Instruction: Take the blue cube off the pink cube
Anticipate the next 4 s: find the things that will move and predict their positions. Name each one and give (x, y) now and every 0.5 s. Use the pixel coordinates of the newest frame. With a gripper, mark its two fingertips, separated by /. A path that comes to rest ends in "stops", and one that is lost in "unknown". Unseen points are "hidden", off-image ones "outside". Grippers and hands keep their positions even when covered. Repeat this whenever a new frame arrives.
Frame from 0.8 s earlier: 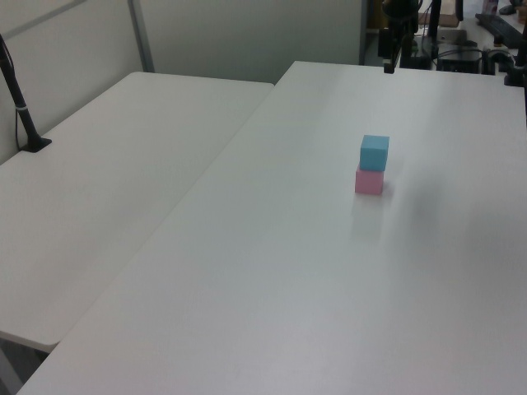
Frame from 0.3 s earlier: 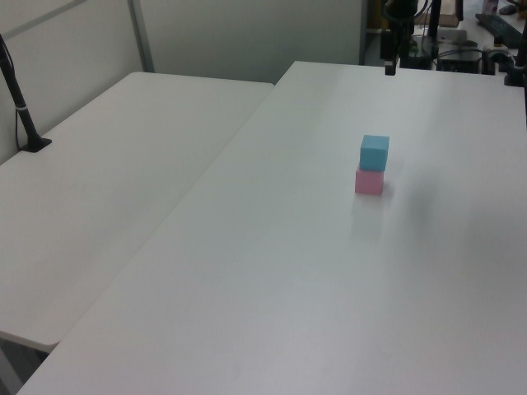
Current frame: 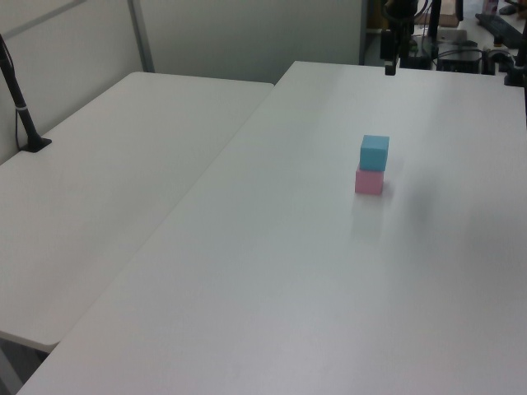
blue cube: (374, 153) (374, 153) (374, 153) (373, 153) (367, 129) (350, 130) (336, 131) stops
gripper: (404, 60)/(392, 77) (398, 73)/(388, 91) (382, 116)/(377, 136) (380, 140)/(377, 160) (368, 124)/(365, 136) (350, 108)/(345, 119) (338, 125)/(332, 137) (337, 107)/(326, 126) (380, 57)/(365, 71)

